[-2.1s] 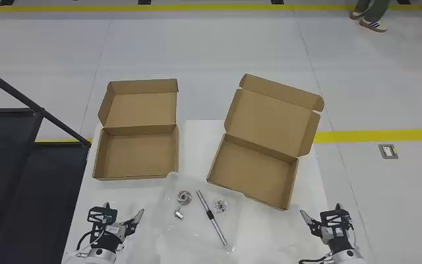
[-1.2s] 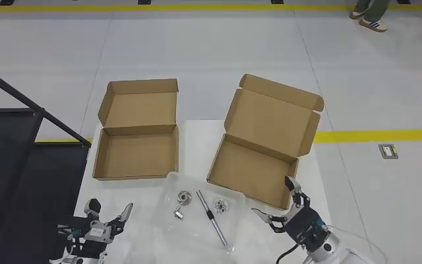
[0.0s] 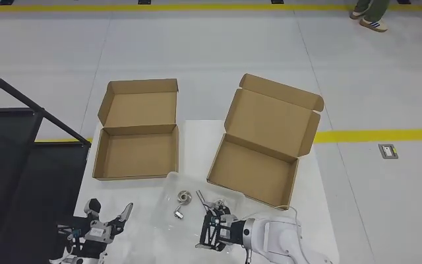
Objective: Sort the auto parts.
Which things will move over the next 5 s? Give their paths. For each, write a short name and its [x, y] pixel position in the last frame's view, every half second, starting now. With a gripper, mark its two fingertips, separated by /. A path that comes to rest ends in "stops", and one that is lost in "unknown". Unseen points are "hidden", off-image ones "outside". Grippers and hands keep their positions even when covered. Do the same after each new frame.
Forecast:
round silver hub with holes: [221, 206] [221, 206] hidden hidden hidden hidden [219, 172] [230, 161] [237, 154] stops
robot's right gripper: [197, 251]/[207, 201] [202, 237]/[215, 196] [207, 227]/[219, 197] [211, 224]/[225, 192] [213, 221]/[226, 194] [205, 214]/[211, 198] [216, 164]/[226, 151] [229, 159]/[238, 150] [228, 163]/[246, 147] [216, 170]/[240, 144] [201, 223]/[221, 187]

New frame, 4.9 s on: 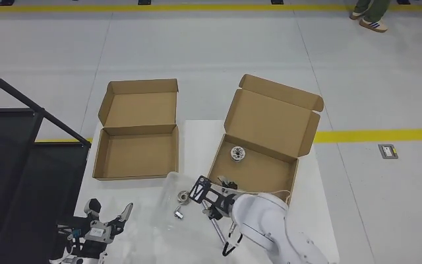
metal rod with black band: [212, 218] [212, 218] [212, 218] [210, 217] [211, 195] [251, 167] [262, 169] [264, 176] stops
robot's left gripper: [90, 200]/[133, 205] [90, 200]/[133, 205] [90, 200]/[133, 205] [90, 200]/[133, 205] [90, 200]/[133, 205] [90, 200]/[133, 205] [90, 200]/[133, 205] [90, 200]/[133, 205] [90, 200]/[133, 205] [91, 200]/[133, 204] [119, 174]/[161, 199]
robot's right gripper: [203, 215]/[224, 177] [201, 221]/[212, 205] [204, 219]/[213, 207] [207, 214]/[208, 213] [200, 194]/[201, 194] [253, 155]/[254, 154] [260, 167]/[260, 167] [255, 175]/[268, 166] [239, 189]/[262, 165] [229, 205]/[256, 165] [223, 236]/[238, 179]

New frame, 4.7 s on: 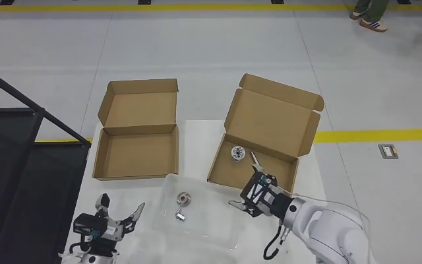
robot's left gripper: [101, 194]/[145, 204] [143, 172]/[171, 207] [153, 174]/[175, 213] [179, 177]/[181, 220] [181, 179]/[183, 222] [187, 185]/[187, 227] [183, 183]/[185, 217] [184, 187]/[185, 206] [182, 189]/[184, 207] [182, 189]/[184, 205] [183, 195]/[184, 200]
robot's right gripper: [228, 206]/[255, 165] [226, 241]/[241, 183] stops

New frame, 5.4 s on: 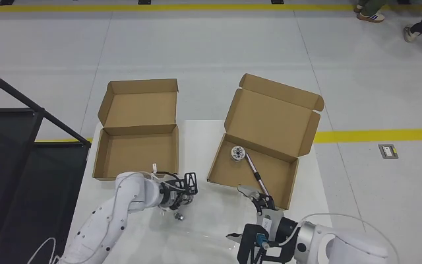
round steel impeller: [186, 197] [166, 182] [139, 173] [122, 156] [126, 147] [128, 151] stops
robot's left gripper: [187, 193]/[187, 198] [164, 178]/[166, 183] [119, 162]/[122, 166] [116, 153]/[120, 156] [125, 142]/[128, 144] [126, 149]/[129, 152] [121, 142]/[134, 156] [125, 135]/[136, 154] [153, 166]/[156, 197] [171, 180]/[163, 227] [170, 186]/[159, 232]

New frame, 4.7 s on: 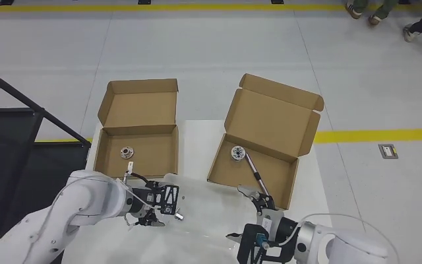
small metal elbow fitting: [179, 214] [179, 214] [179, 214] [179, 214] [179, 214] [179, 214] hidden hidden hidden hidden [150, 160]
robot's left gripper: [171, 180]/[163, 228] [176, 188]/[164, 227] [187, 202]/[174, 230] [188, 206]/[177, 227] [187, 209]/[179, 224] [185, 211]/[185, 212] [178, 193]/[177, 194] [158, 176]/[158, 177] [151, 172]/[151, 174] [146, 157]/[146, 158] [148, 148]/[150, 163]

